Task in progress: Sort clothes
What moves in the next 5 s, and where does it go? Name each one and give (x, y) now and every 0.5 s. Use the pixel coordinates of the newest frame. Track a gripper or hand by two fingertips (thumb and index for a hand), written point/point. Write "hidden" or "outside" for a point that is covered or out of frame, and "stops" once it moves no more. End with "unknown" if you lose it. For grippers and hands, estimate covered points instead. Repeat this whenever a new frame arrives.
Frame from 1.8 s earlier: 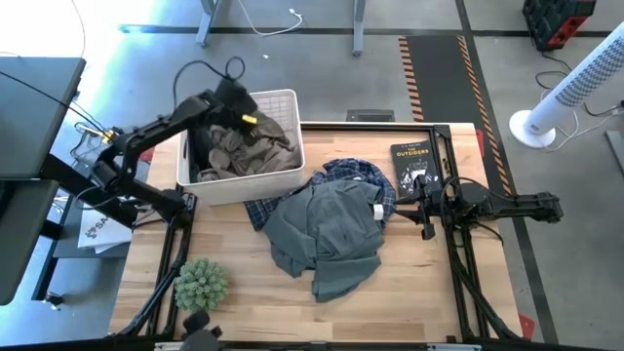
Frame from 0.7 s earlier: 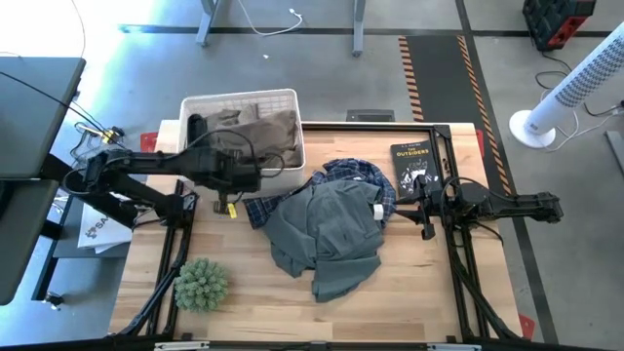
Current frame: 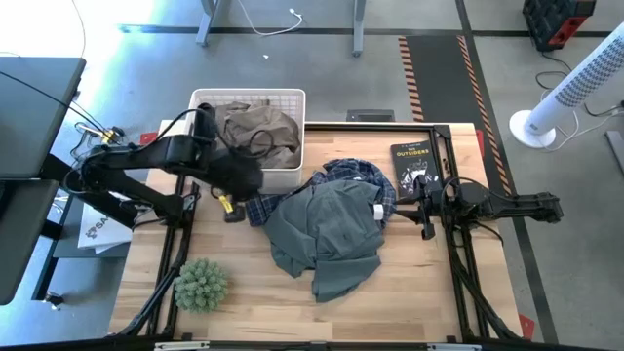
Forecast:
grey-green garment: (325, 236) (325, 236) (325, 236) (323, 238) (327, 226) (304, 206) (274, 184) (244, 162) (245, 169) stops
robot's left gripper: (261, 195)/(261, 196) (332, 200)/(332, 203) (344, 209)/(344, 226) (331, 214)/(332, 225) (344, 203)/(344, 204) (203, 14)/(203, 14) (164, 13)/(164, 13) (239, 96)/(239, 96) (240, 143)/(243, 146) (238, 105)/(245, 113) (266, 203)/(262, 215)

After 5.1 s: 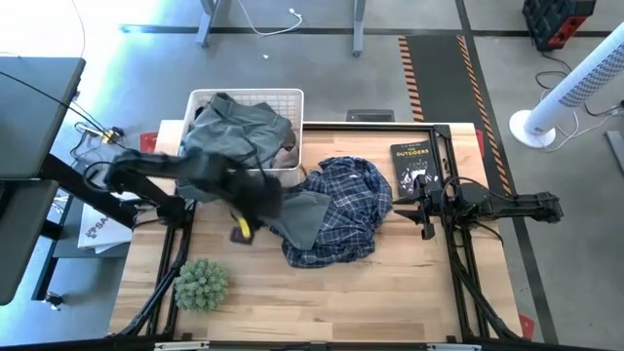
grey-green garment: (245, 169) (245, 169) (241, 154) (237, 139) (233, 133) (229, 145) (229, 145) (231, 145) (234, 145) (236, 144) (240, 141)
robot's left gripper: (270, 212)/(266, 223) (281, 220)/(277, 229) (280, 218)/(280, 218) (254, 67)/(254, 68) (234, 101)/(234, 101) (230, 159)/(230, 159) (228, 102)/(233, 107) (238, 161)/(240, 162) (239, 132)/(240, 133) (274, 149)/(274, 149) (292, 137)/(292, 137)

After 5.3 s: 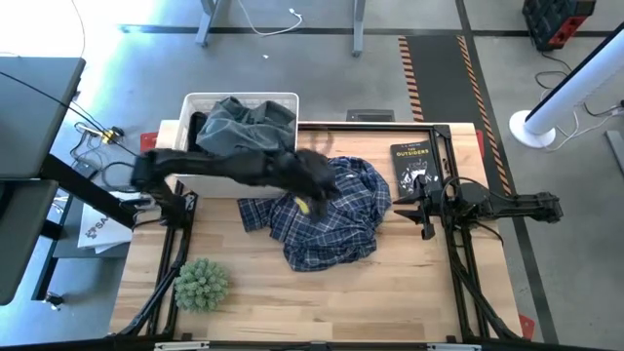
grey-green garment: (245, 134) (245, 134) (245, 134) (245, 134) (243, 138) (241, 142) (241, 143) stops
blue plaid shirt: (326, 214) (326, 214) (324, 208) (322, 202) (271, 125) (232, 72) (244, 111) (247, 139) (243, 143) (243, 140) (244, 137)
robot's left gripper: (340, 191)/(341, 194) (350, 198)/(355, 215) (334, 220)/(335, 227) (344, 185)/(344, 187) (268, 44)/(270, 47) (226, 47)/(228, 49) (256, 81)/(258, 83) (243, 123)/(245, 124) (243, 152)/(244, 153) (241, 139)/(246, 143) (241, 111)/(247, 115)

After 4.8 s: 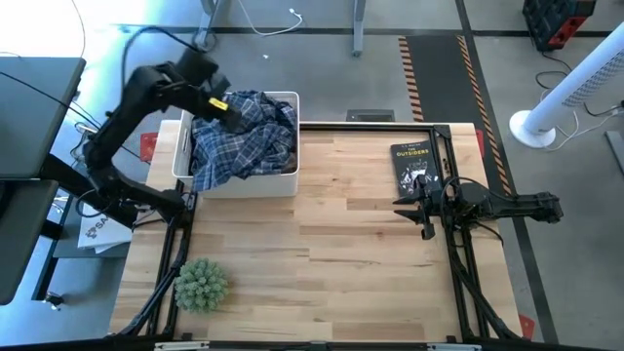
robot's left gripper: (232, 116)/(239, 121) (254, 135)/(256, 137) (251, 140)/(251, 140) (234, 150)/(234, 150) (256, 143)/(257, 143) (233, 115)/(235, 119) (209, 151)/(209, 151) (268, 200)/(268, 200) (270, 201)/(270, 201) (256, 198)/(256, 198) (248, 197)/(248, 197)

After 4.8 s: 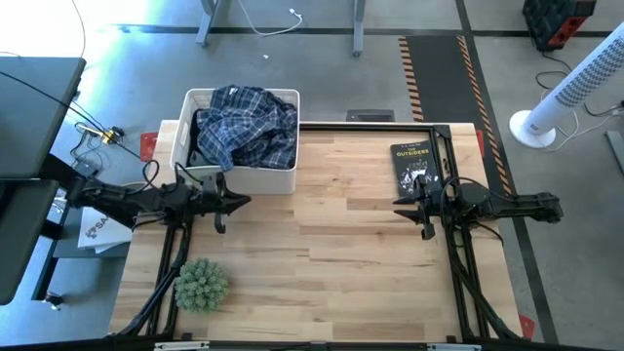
hand on the right: outside outside outside outside outside outside (59, 260)/(81, 242) (89, 210)/(107, 205) (78, 263)/(91, 249) (107, 284)/(121, 261) (109, 286)/(125, 263)

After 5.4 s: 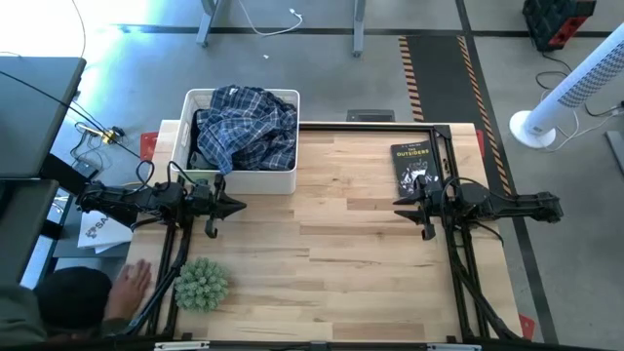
hand on the right: (110, 288)/(128, 264) (103, 296)/(120, 272) (96, 305)/(110, 280) (93, 312)/(102, 290) outside outside outside outside outside outside outside
hand on the left: outside outside outside (83, 324)/(81, 317) (57, 304)/(62, 299) (34, 290)/(44, 290) outside outside outside outside (5, 244)/(15, 251)

